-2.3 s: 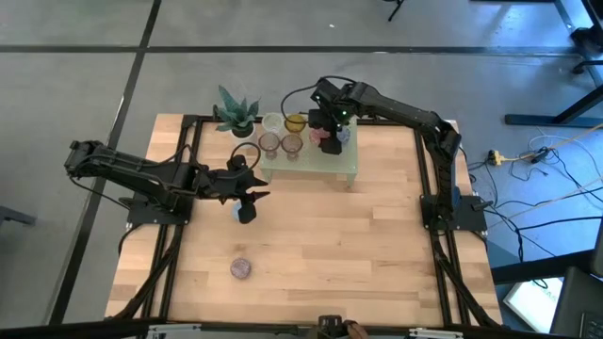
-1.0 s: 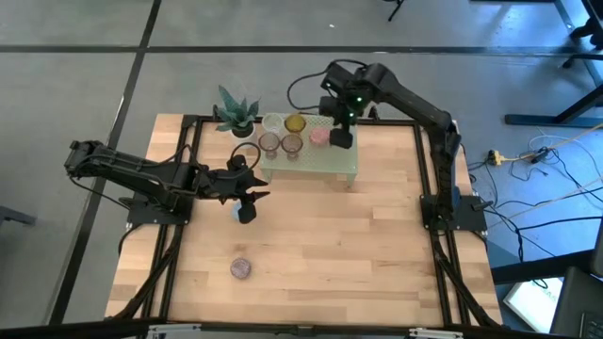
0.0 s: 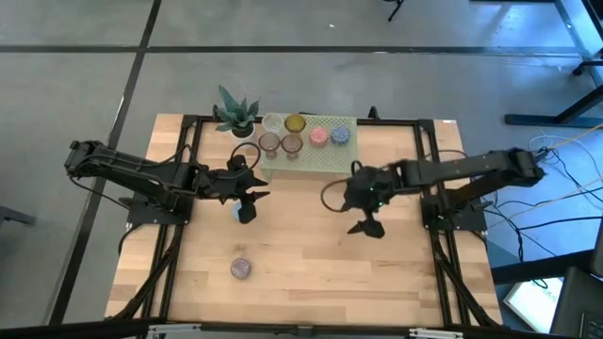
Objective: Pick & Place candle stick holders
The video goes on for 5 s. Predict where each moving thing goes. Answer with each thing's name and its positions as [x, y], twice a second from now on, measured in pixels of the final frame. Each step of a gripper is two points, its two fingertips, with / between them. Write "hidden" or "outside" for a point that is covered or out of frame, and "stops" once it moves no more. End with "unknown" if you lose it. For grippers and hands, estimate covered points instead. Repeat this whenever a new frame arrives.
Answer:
light blue candle holder: [241, 211] [241, 211] [241, 211] hidden [241, 211] [242, 211] [244, 213] [246, 215] [247, 215] [248, 217] [255, 214]
robot's left gripper: [268, 185]/[270, 192] [268, 184]/[270, 192] [268, 192]/[269, 200] [246, 197]/[250, 209] [238, 205]/[242, 220] [241, 207]/[245, 222] [244, 206]/[248, 221] [243, 204]/[247, 222] [245, 205]/[249, 224] [243, 210]/[246, 228] [249, 210]/[251, 228]
robot's right gripper: [348, 232]/[342, 212] [338, 223]/[335, 201] stops

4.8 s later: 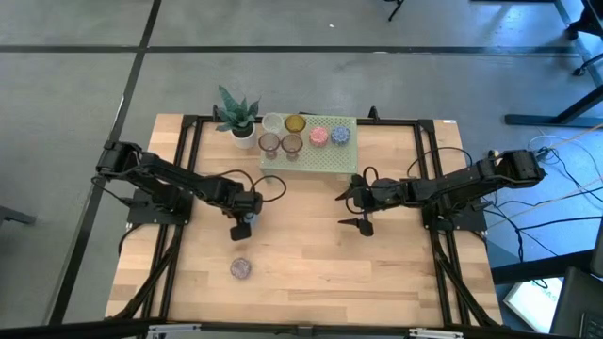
light blue candle holder: [249, 217] [264, 210] [279, 204] [294, 199] [307, 200] [317, 198] [320, 197] [320, 198] [321, 198] [321, 199] [318, 204]
robot's left gripper: [244, 209]/[247, 228] [247, 210]/[249, 227] [275, 211]/[276, 227] [296, 187]/[298, 205] [309, 190]/[313, 209] [317, 190]/[322, 209] [320, 191]/[325, 209] [323, 190]/[328, 208] [322, 191]/[327, 210] [324, 193]/[328, 213] [324, 196]/[328, 217]
robot's right gripper: [338, 221]/[336, 200] [334, 217]/[333, 195] [333, 214]/[334, 192] [328, 193]/[334, 180] [320, 195]/[323, 188] [322, 205]/[325, 198] [321, 207]/[324, 198] [321, 202]/[325, 194] stops

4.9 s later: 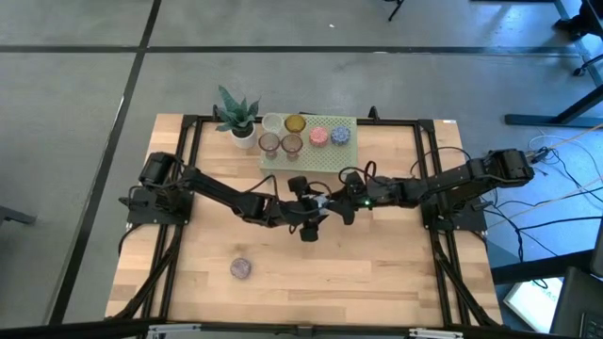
light blue candle holder: [320, 202] [310, 209] [302, 213] [305, 211] [316, 221] [317, 221] [319, 221] [320, 221] [321, 222] [326, 202] [331, 177]
robot's left gripper: [323, 194]/[328, 215] [321, 204]/[323, 224] [304, 205]/[307, 225] [298, 204]/[302, 222] [308, 211]/[311, 230] [309, 212]/[312, 231] [304, 211]/[307, 230] [291, 212]/[296, 230] [276, 215]/[281, 233] [271, 213]/[277, 231] [271, 212]/[278, 230]
robot's right gripper: [322, 204]/[326, 197] [323, 210]/[325, 202] [328, 215]/[331, 204] [323, 215]/[326, 200] [323, 225]/[323, 209] [321, 231]/[319, 214] [316, 231]/[314, 210] [317, 230]/[316, 211] [317, 230]/[316, 213] [319, 228]/[318, 210] [334, 192]/[338, 173]

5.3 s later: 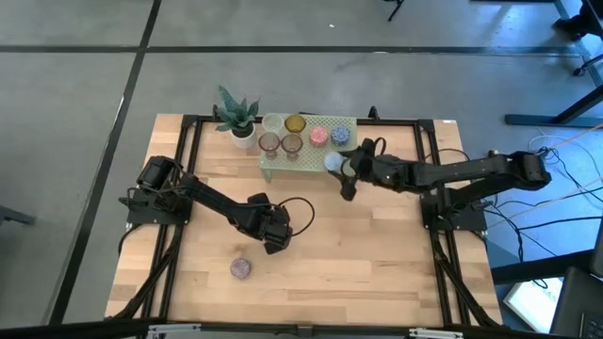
light blue candle holder: [334, 162] [325, 161] [320, 157] stops
robot's left gripper: [271, 212]/[278, 230] [272, 211]/[279, 229] [272, 211]/[279, 229] [272, 212]/[279, 229] [273, 210]/[281, 227] [257, 224]/[262, 244] [234, 258]/[237, 280] [235, 259]/[239, 279] [240, 255]/[242, 275] [245, 257]/[247, 275] [268, 238]/[267, 256]
robot's right gripper: [329, 171]/[337, 154] [319, 166]/[327, 150] [313, 166]/[321, 150] [314, 165]/[324, 147] [315, 164]/[324, 145] [318, 180]/[325, 157] [319, 192]/[324, 168] [318, 191]/[322, 167] [317, 190]/[321, 166] [317, 190]/[322, 166] [322, 203]/[328, 184]

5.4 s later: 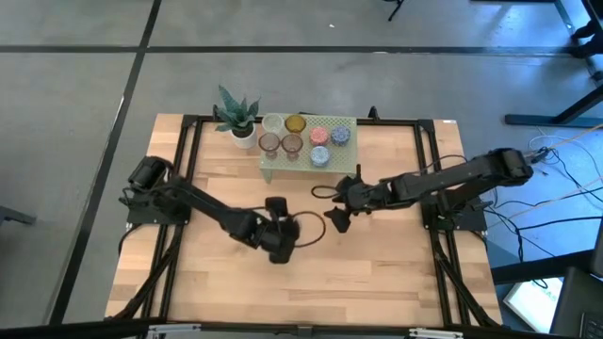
purple glass candle holder: [291, 226] [304, 220] [311, 215] [313, 212] [312, 214] [312, 217] [331, 205] [344, 178] [344, 164] [342, 160] [340, 157]
robot's left gripper: [291, 219]/[292, 238] [306, 212]/[307, 231] [313, 205]/[316, 224] [314, 202]/[317, 221] [315, 202]/[317, 223] [314, 204]/[316, 226] [305, 202]/[309, 224] [294, 201]/[301, 222] [262, 191]/[274, 212] [251, 187]/[264, 207] [251, 188]/[264, 208]
robot's right gripper: [324, 213]/[333, 200] [312, 224]/[319, 213] [311, 219]/[319, 210] [311, 216]/[316, 210] [312, 216]/[317, 210] [316, 217]/[321, 211] [327, 218]/[332, 212] [343, 176]/[349, 171] [343, 162]/[350, 158] [337, 160]/[344, 156] [336, 163]/[345, 157]

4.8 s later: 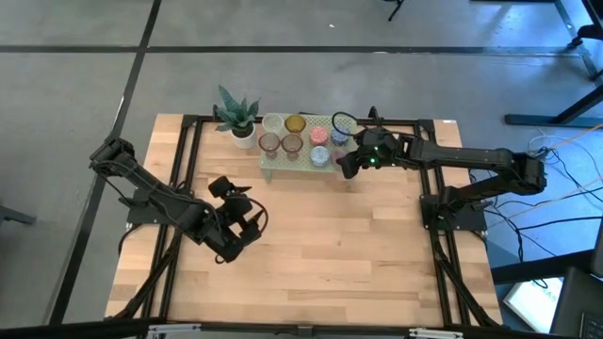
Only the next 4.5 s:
robot's right gripper: [336, 161]/[345, 156] [338, 165]/[347, 159] [337, 163]/[345, 156] [341, 164]/[350, 157] [339, 175]/[346, 168] [343, 155]/[347, 151] [338, 143]/[338, 143] [340, 144]/[340, 144] [338, 152]/[338, 152] [339, 156]/[339, 156]

